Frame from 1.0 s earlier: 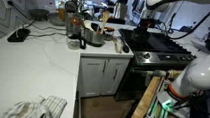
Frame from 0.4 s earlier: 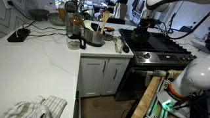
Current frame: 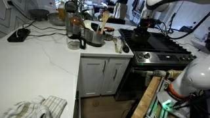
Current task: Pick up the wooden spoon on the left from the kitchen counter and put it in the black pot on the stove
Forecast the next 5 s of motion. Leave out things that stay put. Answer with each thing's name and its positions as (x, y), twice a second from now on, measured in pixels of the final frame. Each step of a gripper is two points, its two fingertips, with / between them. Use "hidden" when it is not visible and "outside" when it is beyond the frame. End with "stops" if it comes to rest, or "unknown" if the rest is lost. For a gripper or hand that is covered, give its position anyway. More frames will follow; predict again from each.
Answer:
gripper: (141, 39)/(137, 39) (141, 39)/(137, 39) (141, 39)/(137, 39) (141, 39)/(137, 39) (137, 38)/(130, 38) (129, 39)/(121, 38) (125, 40)/(117, 40) (124, 41)/(117, 40) (122, 43)/(115, 43) (120, 45)/(114, 45) (118, 47)/(114, 47)

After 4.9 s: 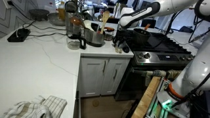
wooden spoon: (115, 45) (115, 45) (115, 44) (117, 40) (120, 36) (129, 29) (138, 27) (142, 29) (143, 31) stops
small metal cup: (109, 37) (108, 37) (104, 36) stops
gripper: (118, 47)/(115, 47) (118, 47)/(114, 47) (117, 47)/(115, 47) (116, 44)/(113, 43) (120, 38)/(118, 38) (130, 31)/(127, 30) (140, 29)/(137, 28) (142, 33)/(140, 31) (143, 35)/(141, 33) (145, 35)/(140, 33) (148, 33)/(140, 29)

